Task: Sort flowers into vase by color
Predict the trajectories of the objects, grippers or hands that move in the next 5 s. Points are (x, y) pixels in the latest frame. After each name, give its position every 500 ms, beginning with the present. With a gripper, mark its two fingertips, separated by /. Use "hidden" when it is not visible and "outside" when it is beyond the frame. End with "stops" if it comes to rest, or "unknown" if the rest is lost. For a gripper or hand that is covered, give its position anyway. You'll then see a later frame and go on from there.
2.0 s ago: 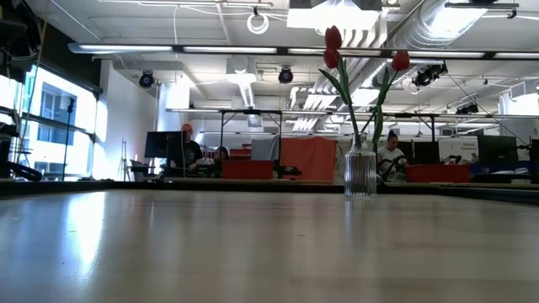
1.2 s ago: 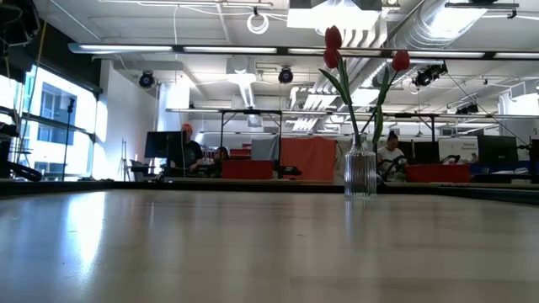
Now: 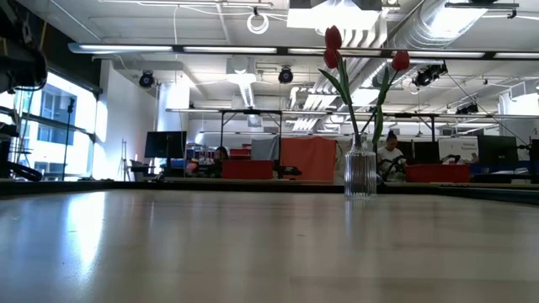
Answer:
robot's left gripper: outside outside outside outside outside outside outside outside outside (136, 13)/(136, 13) (140, 30)/(140, 30)

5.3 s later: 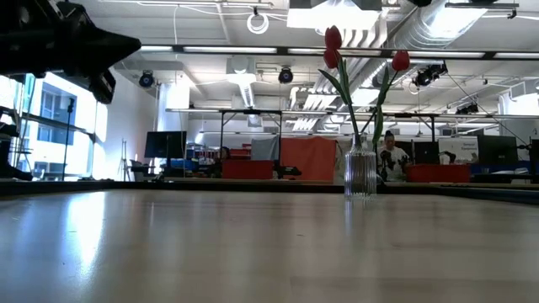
robot's left gripper: (143, 46)/(143, 46) (143, 45)/(143, 45) (143, 45)/(143, 45) (136, 41)/(136, 41) (135, 64)/(135, 64) stops
robot's right gripper: outside outside outside outside (456, 106)/(456, 106) (457, 87)/(457, 87) (441, 64)/(441, 64) stops

